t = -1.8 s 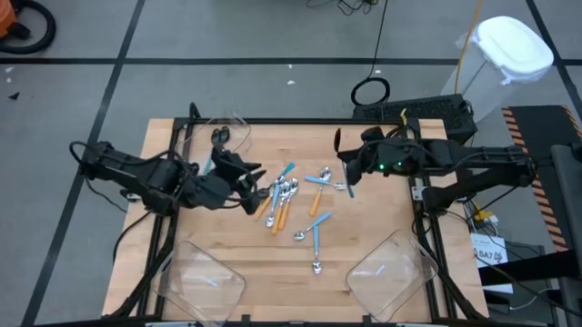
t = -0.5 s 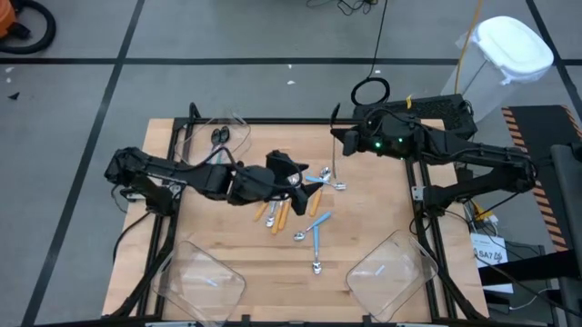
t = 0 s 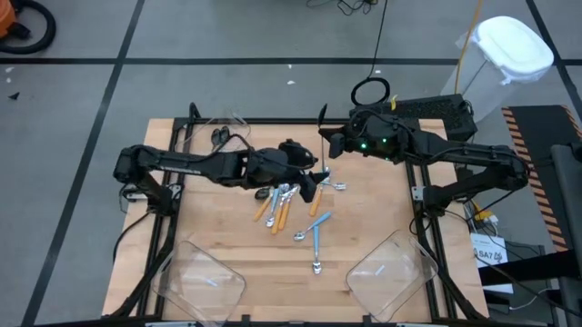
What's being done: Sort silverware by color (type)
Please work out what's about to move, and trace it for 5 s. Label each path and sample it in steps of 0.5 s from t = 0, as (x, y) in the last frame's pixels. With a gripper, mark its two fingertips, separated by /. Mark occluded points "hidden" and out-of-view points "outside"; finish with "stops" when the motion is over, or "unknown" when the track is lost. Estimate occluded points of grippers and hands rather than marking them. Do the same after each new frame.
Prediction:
black spoon with teal handle: (323, 138) (326, 135) (326, 136) (326, 141) (327, 129) (332, 130) (334, 129) (335, 126) (334, 117) (333, 113) (332, 111)
robot's left gripper: (319, 161)/(329, 175) (326, 163)/(338, 176) (329, 163)/(336, 170) (329, 164)/(329, 165) (316, 156)/(316, 156) (322, 165)/(322, 165) (326, 165)/(326, 165) (326, 161)/(326, 161) (325, 153)/(325, 153) (323, 153)/(323, 153) (322, 147)/(322, 147)
robot's right gripper: (320, 129)/(320, 129) (324, 126)/(324, 126) (323, 128)/(323, 128) (323, 131)/(323, 131) (332, 139)/(335, 137) (329, 140)/(331, 136) (328, 144)/(330, 140) (330, 141)/(331, 135) (323, 131)/(324, 125) (319, 119)/(320, 116) (321, 118)/(322, 115)

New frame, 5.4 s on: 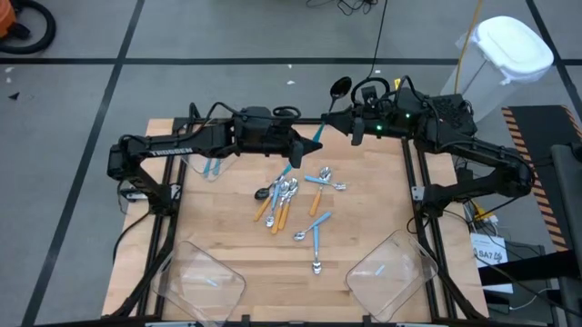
black spoon with teal handle: (331, 109) (331, 104) (331, 101) (331, 98) (330, 96) (327, 98) (327, 99) stops
robot's left gripper: (322, 145)/(322, 145) (319, 138)/(323, 143) (306, 118)/(318, 133) (308, 114)/(321, 129) (310, 114)/(324, 128) (308, 120)/(321, 134) (308, 117)/(322, 130) (310, 118)/(323, 131) (313, 119)/(320, 126) stops
robot's right gripper: (321, 117)/(321, 116) (323, 111)/(323, 111) (328, 100)/(328, 100) (326, 98)/(326, 98) (325, 98)/(325, 98) (321, 101)/(321, 101) (321, 102)/(321, 102) (321, 102)/(321, 102) (320, 103)/(320, 103) (318, 105)/(318, 105) (318, 107)/(318, 107)

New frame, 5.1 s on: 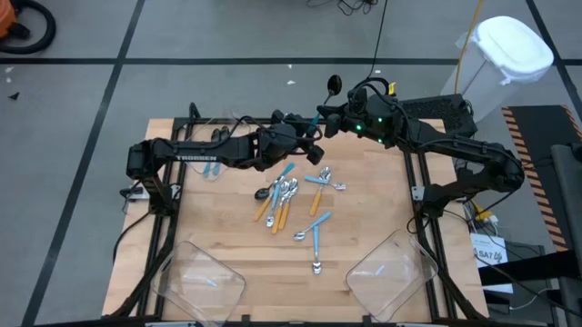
black spoon with teal handle: (325, 103) (325, 105) (322, 106) (316, 108) (300, 110) (278, 117) (250, 118) (226, 131) (218, 145) stops
robot's left gripper: (314, 121)/(319, 126) (315, 122)/(319, 125) (315, 124)/(319, 128) (303, 127)/(307, 131) (286, 129)/(289, 133) (259, 133)/(262, 137) (226, 133)/(229, 136) (205, 143)/(209, 146) (202, 157)/(206, 160) (204, 158)/(207, 161) (199, 165)/(203, 167)
robot's right gripper: (318, 107)/(318, 107) (318, 107)/(319, 107) (319, 112)/(322, 111) (323, 136)/(329, 133) (333, 151)/(339, 147) (336, 163)/(342, 158) (338, 166)/(345, 161) (343, 169)/(350, 163) (336, 167)/(342, 161) (325, 171)/(332, 166) (320, 172)/(326, 166)

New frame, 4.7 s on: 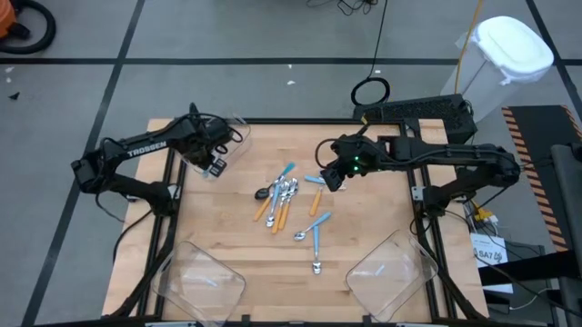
robot's left gripper: (200, 162)/(204, 164) (198, 163)/(202, 165) (198, 157)/(202, 159) (200, 157)/(204, 158) (205, 153)/(209, 155) (206, 155)/(210, 157) (205, 156)/(210, 158) (210, 155)/(217, 157) (237, 148)/(243, 152) (242, 160)/(248, 164) (253, 155)/(259, 159)
robot's right gripper: (320, 172)/(327, 166) (320, 172)/(326, 166) (320, 172)/(326, 166) (319, 177)/(325, 171) (319, 179)/(325, 172) (319, 177)/(325, 171) (319, 177)/(325, 171) (320, 178)/(326, 171) (328, 188)/(334, 181) (338, 192)/(342, 183) (351, 196)/(354, 186)

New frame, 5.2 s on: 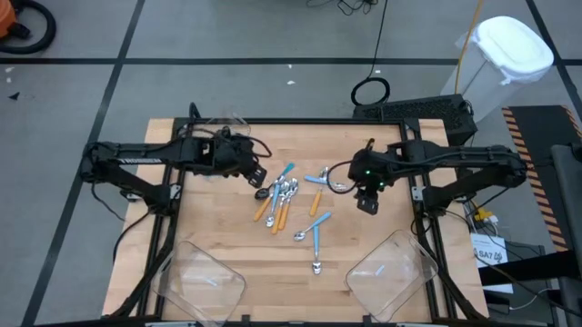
robot's left gripper: (255, 163)/(261, 167) (263, 189)/(269, 193) (254, 196)/(261, 199) (258, 177)/(264, 180) (267, 181)/(272, 185) (264, 187)/(272, 193) (263, 188)/(271, 194) (263, 180)/(270, 187) stops
robot's right gripper: (354, 197)/(357, 187) (366, 190)/(368, 180) (366, 182)/(368, 171) stops

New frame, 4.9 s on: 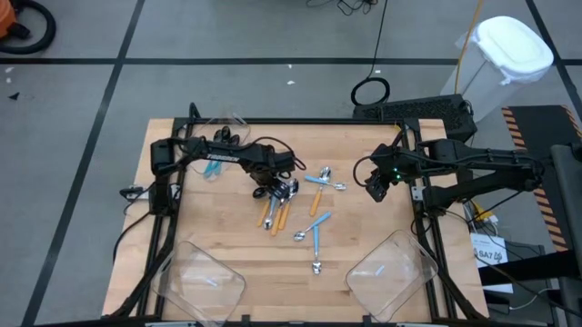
black spoon with teal handle: (273, 181) (273, 181) (273, 180) (273, 180) (273, 180) (273, 180) (273, 180) (273, 180) (277, 177) (287, 170) (301, 158)
robot's left gripper: (264, 181)/(271, 188) (264, 174)/(271, 181) (268, 177)/(273, 182) (271, 175)/(276, 180) (266, 170)/(271, 175) (264, 177)/(269, 182) (266, 180)/(270, 185) (269, 183)/(270, 184) (271, 181)/(271, 181) (282, 169)/(282, 169) (301, 156)/(301, 156)

